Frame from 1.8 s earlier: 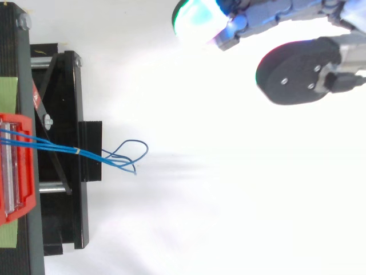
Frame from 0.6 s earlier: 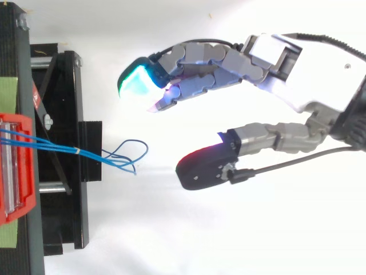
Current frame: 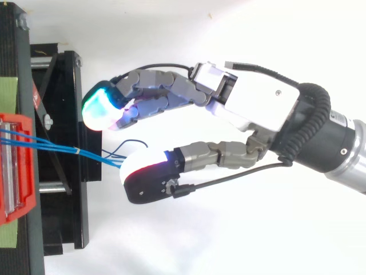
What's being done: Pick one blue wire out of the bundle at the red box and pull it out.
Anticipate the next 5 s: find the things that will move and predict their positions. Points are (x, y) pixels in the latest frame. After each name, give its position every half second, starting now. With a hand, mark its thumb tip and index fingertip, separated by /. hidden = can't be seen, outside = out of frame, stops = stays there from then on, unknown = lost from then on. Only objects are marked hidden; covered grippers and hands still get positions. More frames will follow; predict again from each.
blue wire: (75, 151) (75, 151) (75, 151) (75, 151) (75, 151) (76, 151) (77, 154) (77, 156) (78, 158) stops
blue wire: (77, 153) (77, 153) (77, 153) (77, 153) (77, 153) (77, 153) (78, 156) (79, 158) (79, 161) (79, 164) (79, 165)
robot hand with glowing fingertips: (123, 172)/(91, 122) (101, 195)/(70, 148) (94, 201)/(67, 163) (88, 190)/(62, 159) (83, 180)/(58, 155) (82, 173)/(58, 154) (80, 171)/(62, 161) (78, 170)/(67, 168) (80, 177)/(69, 171) (84, 191)/(71, 170) (81, 184)/(69, 171)

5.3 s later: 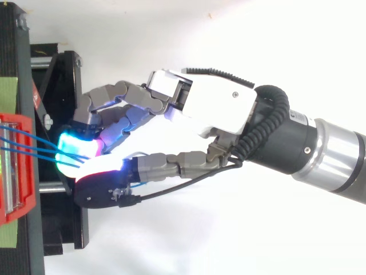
blue wire: (85, 158) (85, 161) (86, 165) (86, 167) (86, 168) (86, 168) (86, 169) (86, 170) (85, 170) (85, 170) (83, 174)
blue wire: (78, 159) (78, 162) (78, 165) (78, 167) (78, 168) (78, 168) (78, 169) (79, 169) (79, 170) (80, 170) (78, 175)
blue wire: (79, 166) (79, 172) (79, 178) (79, 182) (79, 183) (79, 185) (78, 188) (78, 190) (78, 192) stops
robot hand with glowing fingertips: (77, 176)/(68, 172) (80, 186)/(68, 176) (83, 197)/(68, 179) (86, 204)/(69, 182) (89, 208)/(70, 183) (87, 205)/(70, 184) (83, 198)/(69, 185) (79, 191)/(69, 185) (76, 183)/(68, 186) (72, 175)/(68, 187) (73, 180)/(68, 187)

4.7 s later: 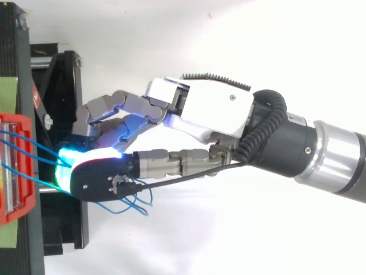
blue wire: (85, 170) (82, 177) (80, 182) (79, 183) (79, 186) (81, 190) stops
blue wire: (80, 171) (77, 179) (75, 183) (74, 185) (75, 188) (75, 191) (75, 192) stops
blue wire: (78, 194) (77, 195) (77, 195) (76, 196) (75, 201) (75, 204) stops
robot hand with glowing fingertips: (71, 172)/(67, 187) (75, 186)/(68, 188) (77, 193)/(69, 188) (75, 190)/(69, 191) (76, 191)/(71, 196) (83, 207)/(75, 199) (82, 208)/(76, 199) (81, 206)/(75, 199) (82, 210)/(73, 199) (81, 210)/(75, 200) (84, 216)/(76, 201)

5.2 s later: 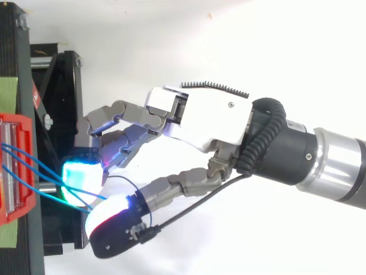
blue wire: (75, 207) (75, 207) (75, 207) (74, 208) (73, 206) (72, 203) (70, 197) (70, 196) stops
robot hand with glowing fingertips: (88, 224)/(76, 201) (79, 208)/(76, 201) (81, 213)/(76, 202) (84, 221)/(76, 202) (81, 218)/(75, 203) (77, 214)/(75, 204) (72, 204)/(74, 204) stops

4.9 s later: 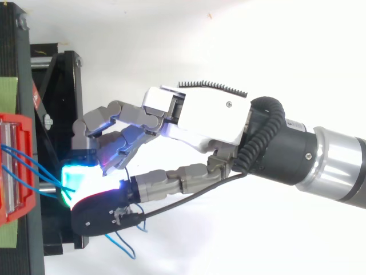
blue wire: (83, 194) (87, 193) (95, 188) (109, 174) (115, 163) (115, 157) stops
blue wire: (71, 201) (78, 196) (86, 190) (89, 160) (90, 139) (91, 134) stops
blue wire: (70, 194) (72, 188) (77, 183) (79, 164) (79, 152) stops
robot hand with glowing fingertips: (72, 205)/(74, 205) (81, 204)/(85, 205) (95, 201)/(102, 202) (127, 190)/(132, 190) (146, 181)/(149, 180) (150, 177)/(153, 176) stops

